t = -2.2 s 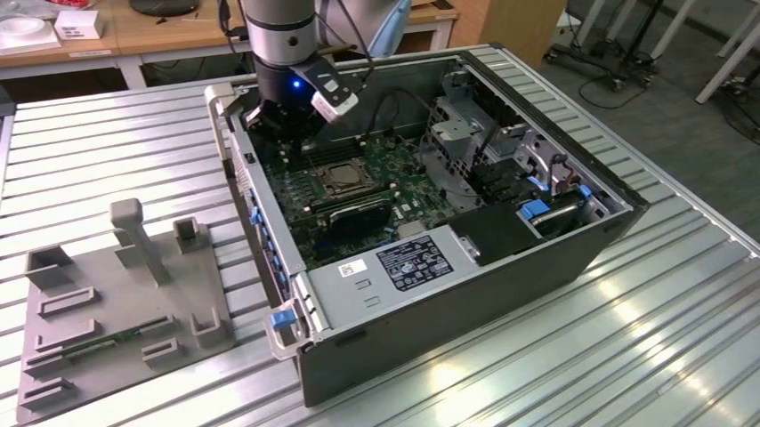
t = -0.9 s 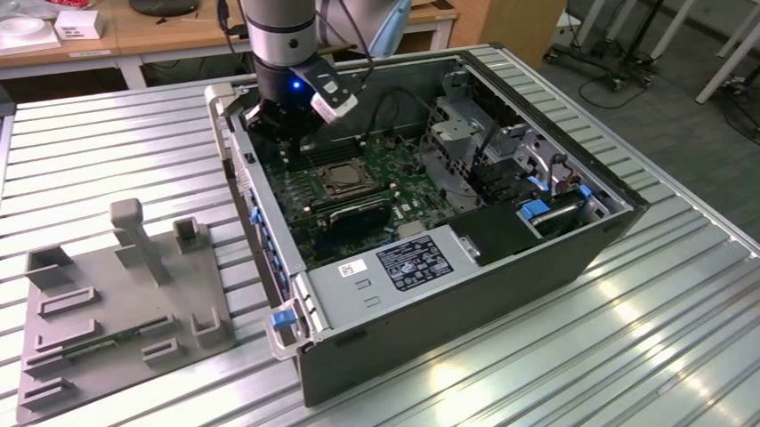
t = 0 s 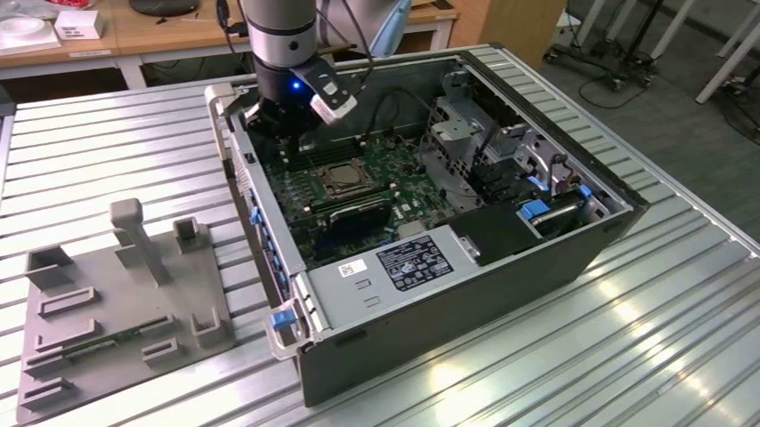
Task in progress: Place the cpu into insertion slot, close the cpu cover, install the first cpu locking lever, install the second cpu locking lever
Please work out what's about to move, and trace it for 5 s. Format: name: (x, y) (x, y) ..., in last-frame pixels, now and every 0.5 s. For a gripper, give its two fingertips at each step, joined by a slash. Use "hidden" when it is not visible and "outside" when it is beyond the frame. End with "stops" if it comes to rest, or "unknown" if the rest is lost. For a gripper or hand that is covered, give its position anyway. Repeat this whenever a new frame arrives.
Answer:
metal cpu locking lever: (304, 157) (304, 157) (306, 155) (309, 153) (312, 152) (314, 150) (316, 149) (320, 150) (325, 151) (330, 152) (332, 153)
gripper: (295, 152)/(295, 152) (295, 151)/(295, 151) (298, 150)/(297, 150) (301, 148)/(300, 148) (305, 147)/(304, 148) (309, 147)/(308, 147) (311, 146)/(311, 146) (315, 146)/(315, 146) (315, 146)/(315, 146) (317, 145)/(317, 146) (321, 145)/(321, 145)

